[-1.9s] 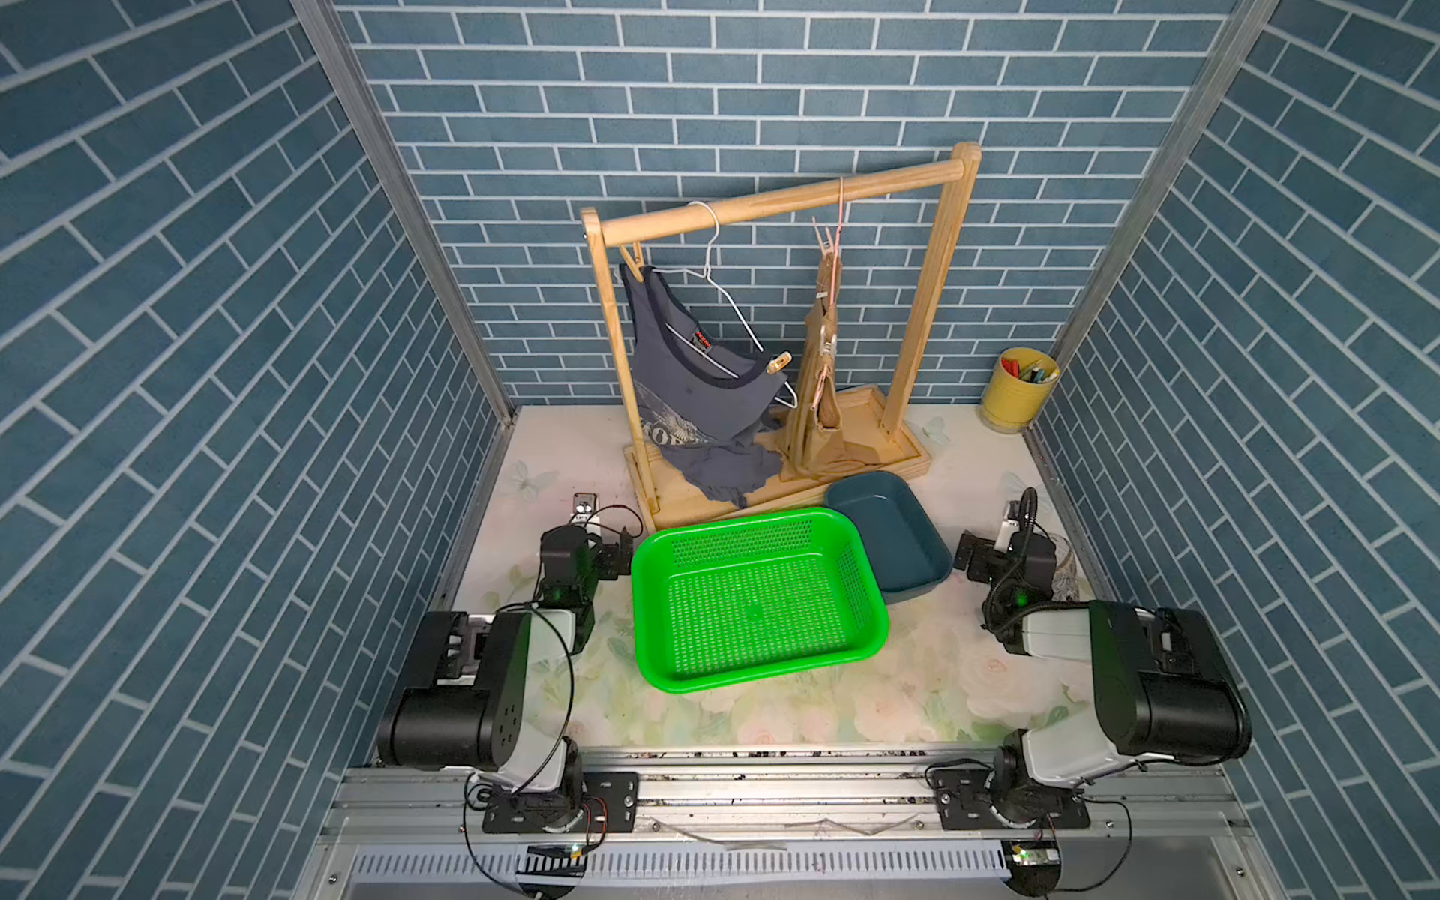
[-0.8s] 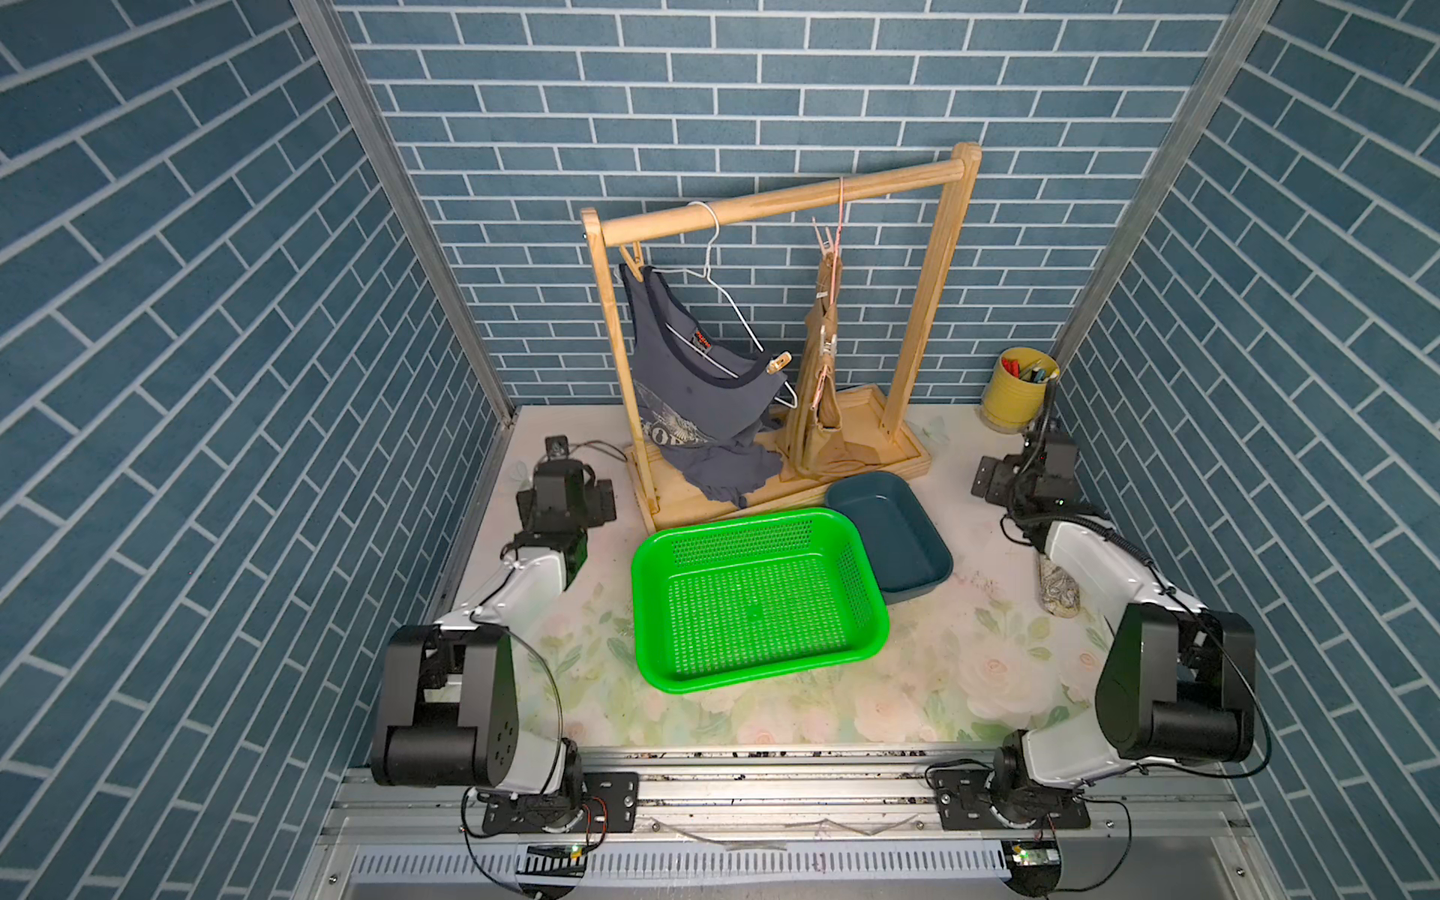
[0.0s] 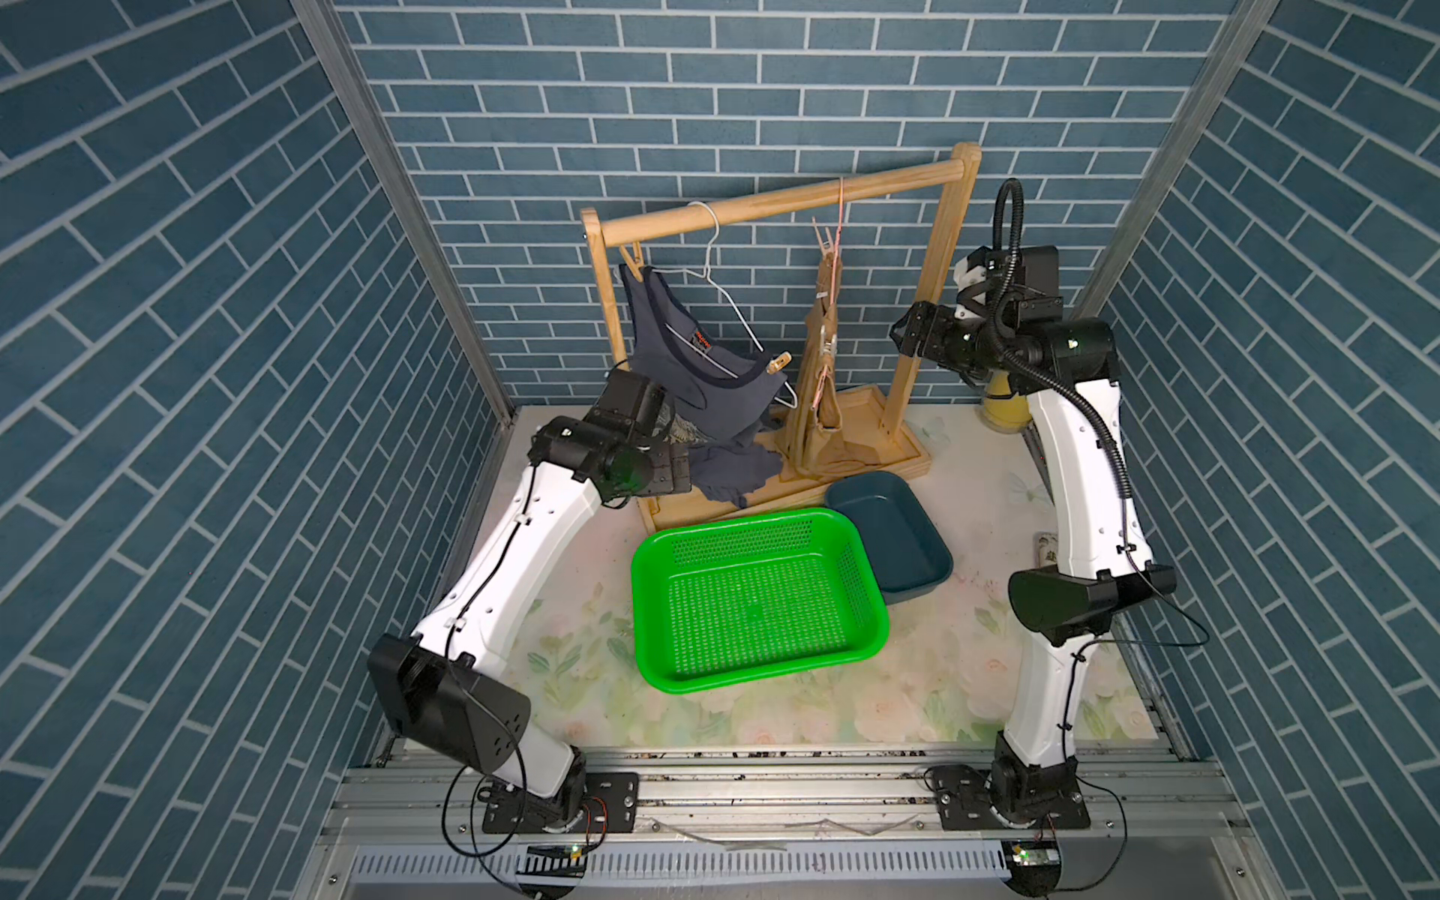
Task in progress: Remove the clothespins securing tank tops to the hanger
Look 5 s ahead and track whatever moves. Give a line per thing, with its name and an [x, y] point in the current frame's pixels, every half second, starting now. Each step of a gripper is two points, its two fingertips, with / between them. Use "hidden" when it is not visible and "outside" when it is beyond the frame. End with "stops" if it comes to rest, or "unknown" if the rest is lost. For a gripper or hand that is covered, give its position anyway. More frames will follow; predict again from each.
tan tank top: [819, 394] [819, 394] [819, 392] [820, 391] [821, 391] [824, 391] [828, 391] [832, 388] [837, 391] [846, 418] [857, 443]
pink wire hanger: [830, 315] [830, 315] [820, 308] [824, 310] [827, 313] [830, 312] [838, 311] [846, 307] [868, 304] [882, 349] [902, 389]
pale pink clothespin: [826, 238] [826, 238] [831, 238] [830, 237] [829, 236] [834, 233] [839, 229] [842, 224] [857, 216] [855, 272] [871, 313]
grey clothespin: [826, 344] [826, 344] [806, 339] [817, 343] [822, 346] [823, 347] [829, 350] [841, 348] [868, 346] [889, 394] [914, 436]
robot's left gripper: [615, 481]/[678, 474] [670, 479]/[733, 480] [685, 482]/[747, 486] [690, 481]/[751, 486] [694, 482]/[755, 488] [700, 485]/[761, 492] [701, 486]/[762, 493] [708, 468]/[768, 474] [719, 441]/[779, 444] [724, 434]/[784, 430] [714, 433]/[770, 417]
robot's right gripper: [892, 332]/[937, 348] [840, 306]/[878, 324] [821, 308]/[859, 325] [813, 302]/[848, 316] [825, 311]/[855, 324] [807, 306]/[839, 321] [816, 321]/[825, 325] [825, 314]/[828, 315] [845, 306]/[847, 307] [860, 360]/[863, 361] [883, 405]/[886, 406]

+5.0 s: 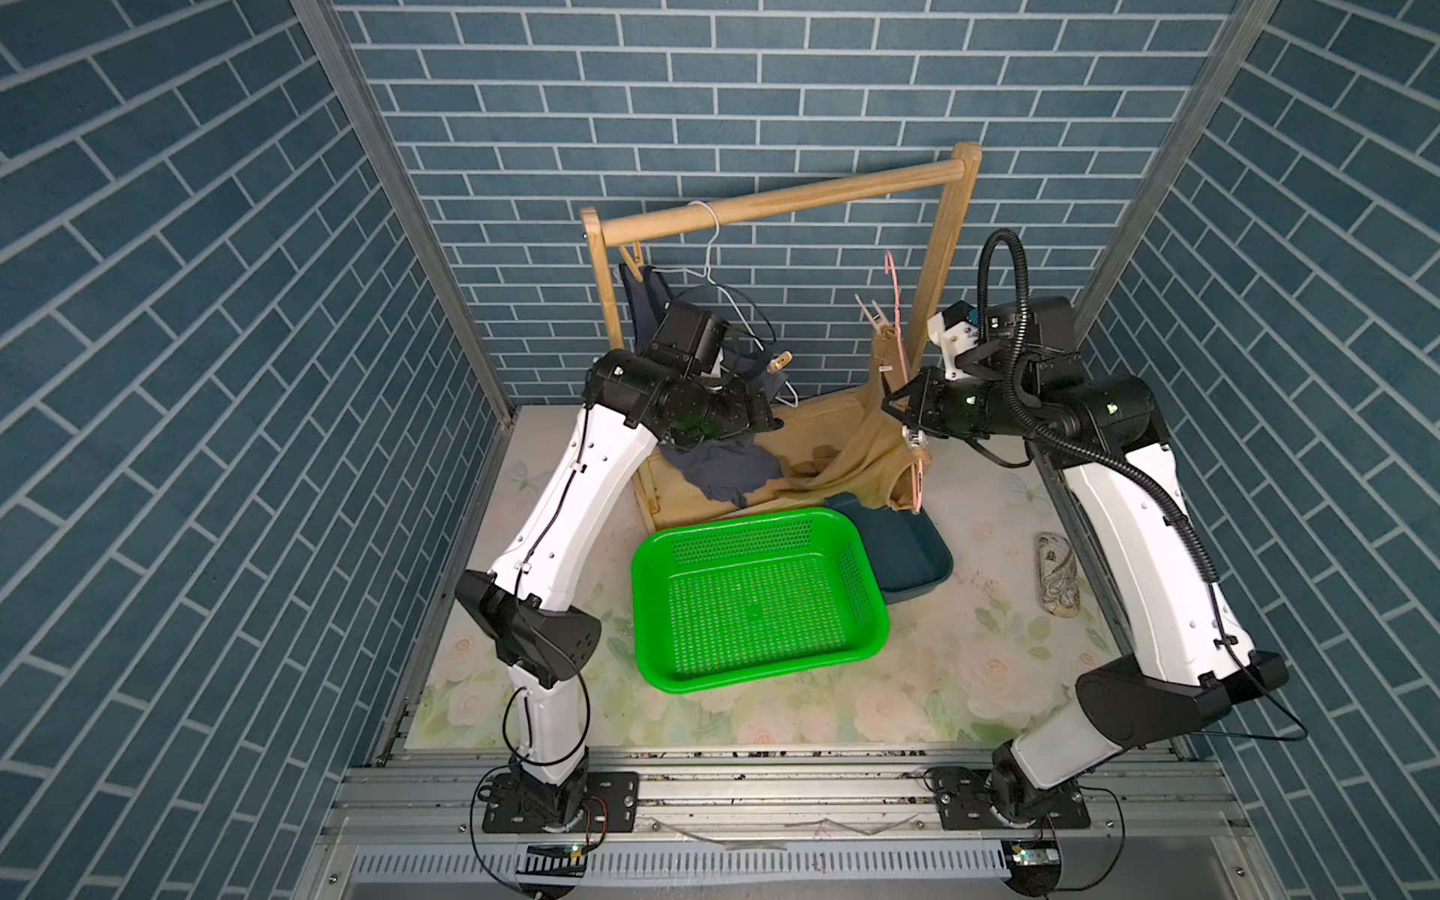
tan tank top: [857, 443] [851, 451] [844, 450] [818, 512] [803, 565] [803, 587] stops
pink wire hanger: [902, 389] [875, 412] [861, 414] [830, 467] [813, 520] [814, 552] [809, 564] [803, 571] stops
pale pink clothespin: [871, 313] [816, 313] [788, 301] [759, 375] [744, 443] [747, 475] [739, 485] [729, 490] stops
grey clothespin: [914, 436] [914, 473] [915, 488] [882, 535] [858, 578] [852, 605] [843, 618] [835, 628] [836, 627] [837, 626] [837, 637]
robot's left gripper: [714, 433]/[770, 417] [677, 415]/[724, 382] [648, 404]/[690, 361] [631, 408]/[674, 364] [621, 445]/[663, 400] [637, 494]/[671, 445] [697, 514]/[726, 464] [721, 496]/[741, 459] [729, 499]/[744, 471] [734, 499]/[744, 482] [732, 497]/[739, 485]
robot's right gripper: [883, 405]/[886, 406] [881, 385]/[884, 385] [829, 476]/[832, 475] [818, 457]/[820, 457] [814, 554]/[816, 554] [804, 570]/[807, 569] [800, 585]/[803, 584] stops

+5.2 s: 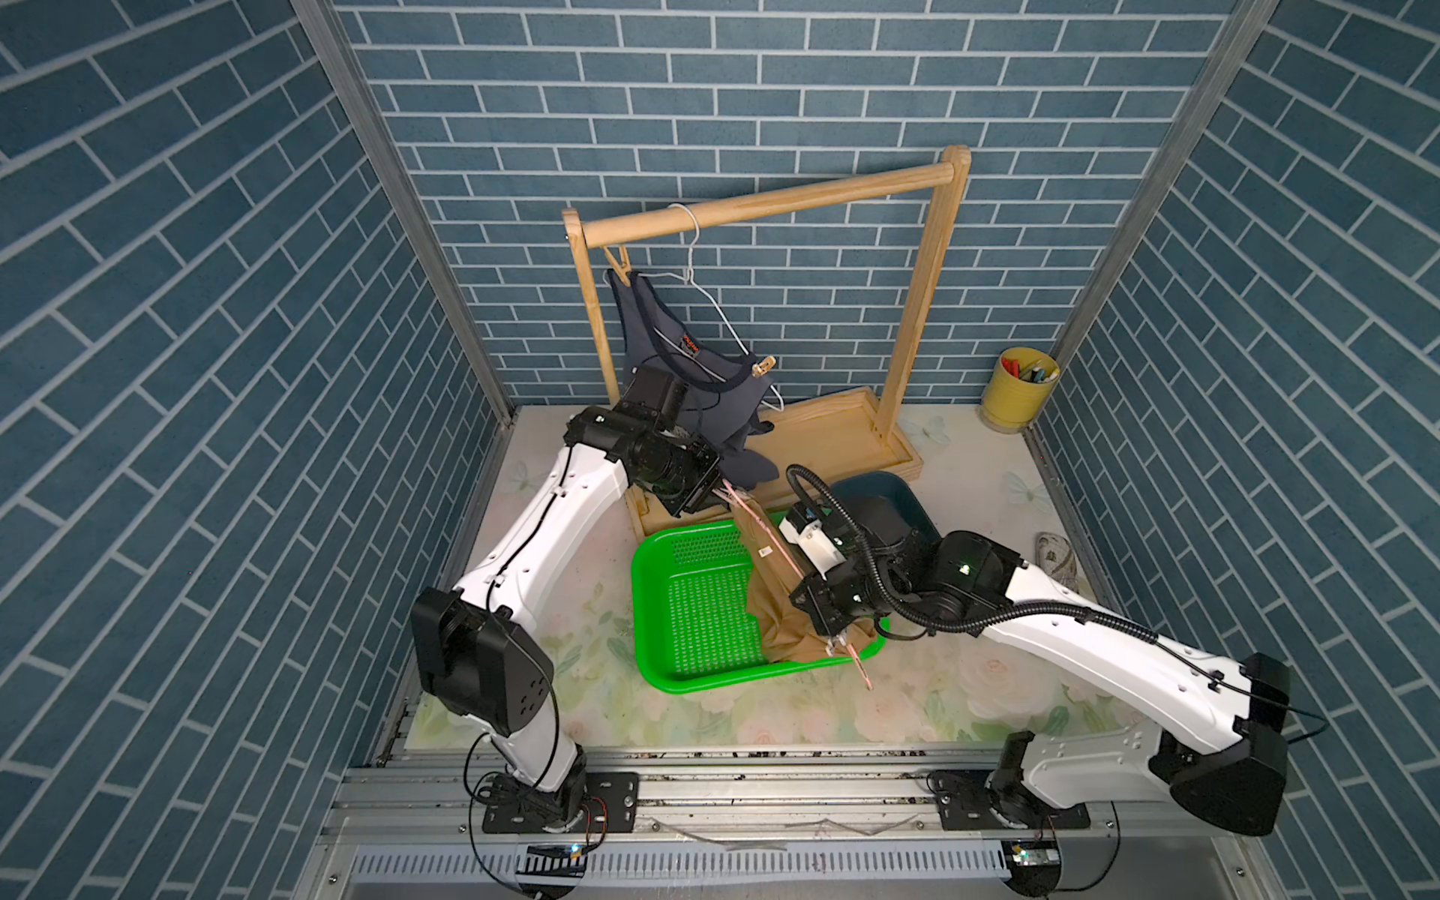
robot's left gripper: [726, 498]/[735, 487] [717, 505]/[726, 496] [716, 523]/[736, 503] [729, 507]/[731, 505] [717, 521]/[734, 505] [713, 526]/[733, 506] [702, 515]/[732, 483] [725, 515]/[742, 496] stops

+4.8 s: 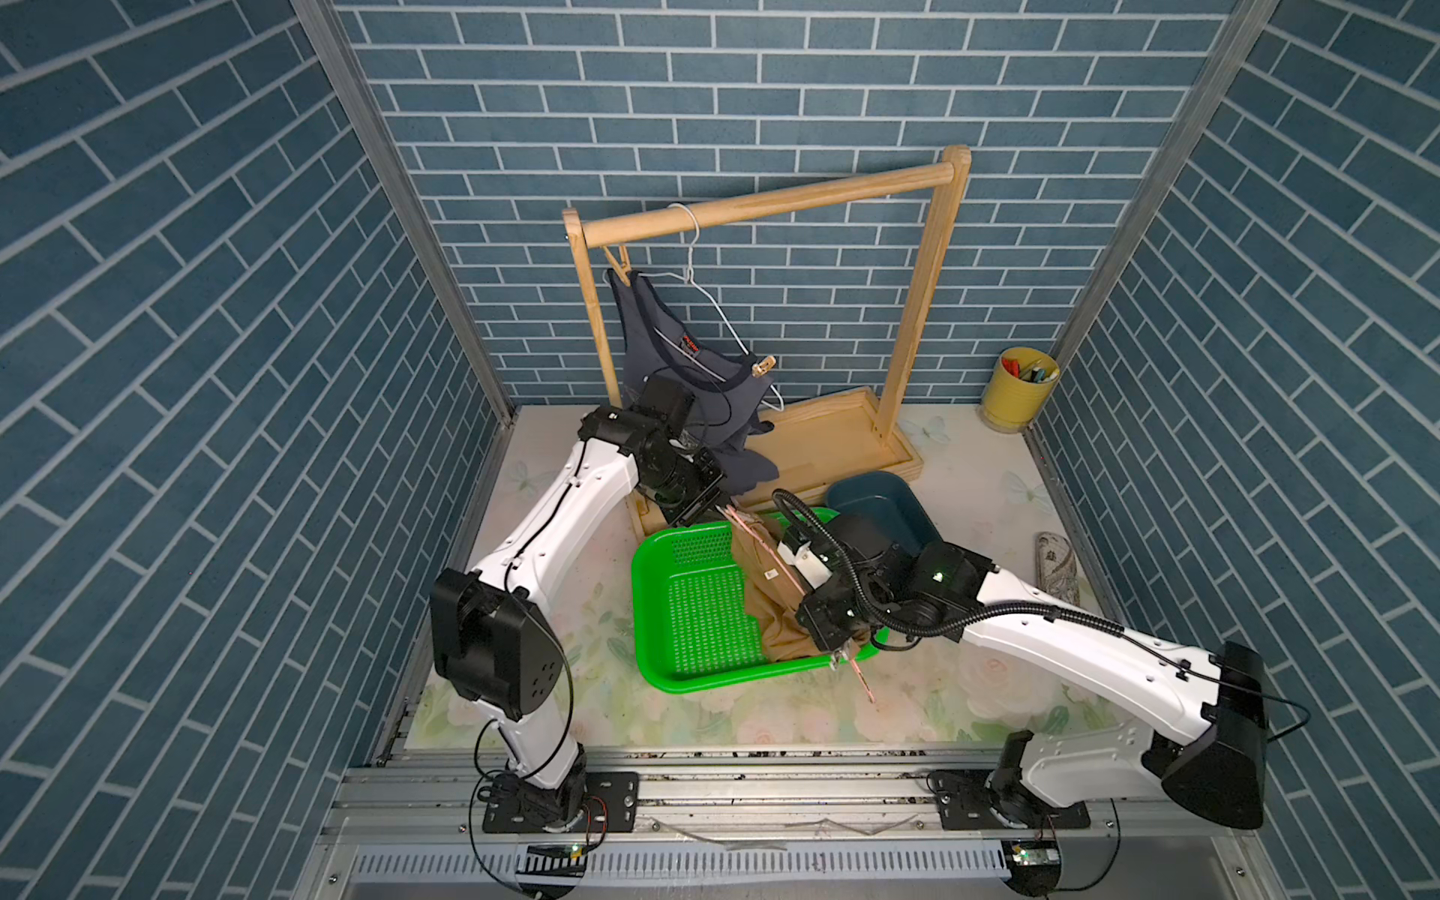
pink wire hanger: [801, 596] [807, 595] [812, 589] [816, 596] [818, 600] [817, 592] [810, 578] [793, 556] [775, 553] stops
pale pink clothespin: [727, 513] [725, 521] [731, 502] [798, 492] [846, 490] hidden hidden hidden [893, 569] stops
grey clothespin: [839, 655] [842, 655] [830, 645] [822, 649] [818, 650] [817, 637] [815, 623] [811, 604] [796, 605] stops
robot's left gripper: [727, 515]/[734, 509] [718, 522]/[726, 516] [721, 497]/[729, 490] [730, 476]/[737, 470] [758, 447]/[760, 445] [738, 464]/[759, 449] [651, 466]/[685, 429] [666, 508]/[694, 467] [705, 481]/[734, 434] [729, 492]/[748, 471] [734, 497]/[737, 494]
robot's right gripper: [800, 618]/[802, 616] [811, 617]/[813, 616] [801, 612]/[804, 611] [778, 599]/[780, 598] [799, 638]/[801, 638] [794, 615]/[796, 615] [785, 599]/[788, 599] [768, 573]/[770, 572] [744, 587]/[745, 586] stops

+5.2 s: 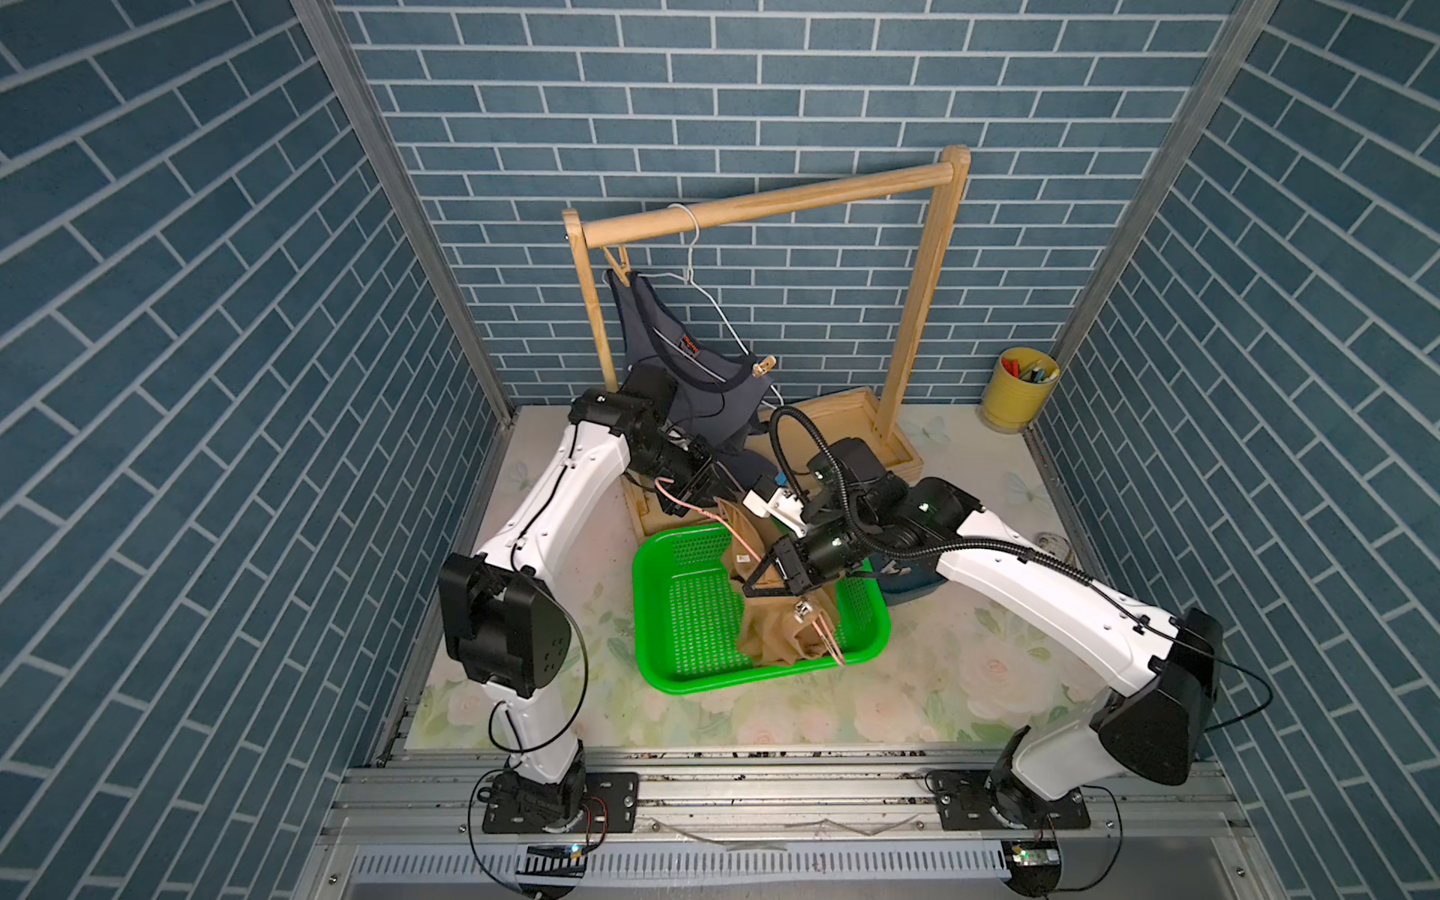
tan tank top: [778, 587] [756, 594] [742, 592] stops
pink wire hanger: [772, 565] [722, 560] [709, 557] [717, 545] [713, 556] [704, 554] [704, 556] [704, 558] stops
grey clothespin: [803, 610] [767, 612] [757, 606] [773, 592] [762, 598] [749, 596] [749, 600] [749, 603] [740, 605] [771, 585] [835, 555]
robot's left gripper: [733, 502]/[735, 499] [683, 498]/[686, 495] [651, 498]/[654, 495] [651, 487]/[653, 484] [657, 500]/[659, 497] [661, 501]/[664, 498] [663, 502]/[666, 499] [667, 506]/[670, 504] [668, 509]/[671, 506] [660, 512]/[663, 509] [659, 516]/[661, 513]
robot's right gripper: [747, 591]/[750, 590] [781, 571]/[804, 562] [791, 566]/[818, 556] [761, 576]/[784, 567] [768, 588]/[791, 575] [758, 586]/[781, 571] [738, 593]/[762, 574] [747, 604]/[758, 595] [749, 601]/[755, 596] [768, 594]/[774, 589] [852, 541]/[859, 540]

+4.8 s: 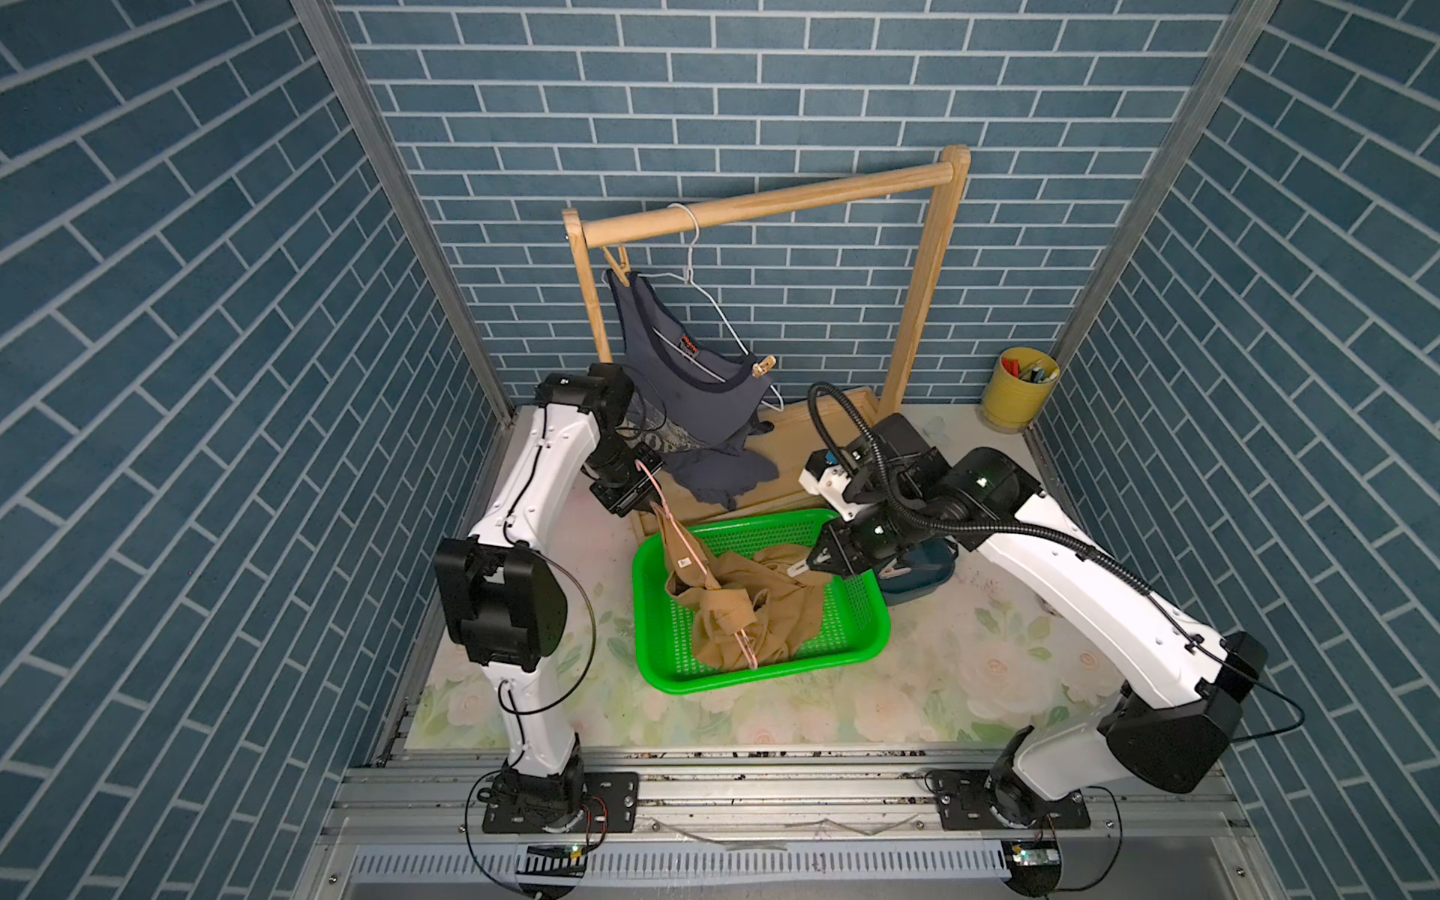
pink wire hanger: [698, 565] [698, 569] [704, 571] [706, 566] [714, 559] [718, 550] [715, 547] [706, 541] [693, 534] [689, 542] [686, 551]
grey clothespin: [799, 567] [889, 538] [889, 558] stops
robot's left gripper: [659, 512]/[661, 510] [658, 514]/[661, 511] [665, 517]/[667, 514] [665, 511]/[668, 509] [676, 483]/[679, 480] [680, 470]/[683, 467] [676, 466]/[679, 463] [674, 464]/[677, 461] [661, 462]/[664, 460] stops
robot's right gripper: [810, 565]/[816, 562] [892, 533]/[899, 534] [877, 552]/[901, 556] [881, 525]/[917, 532] [740, 517]/[771, 518] [719, 550]/[748, 550] [752, 577]/[762, 576] [772, 600]/[773, 599] [769, 616]/[770, 616] stops

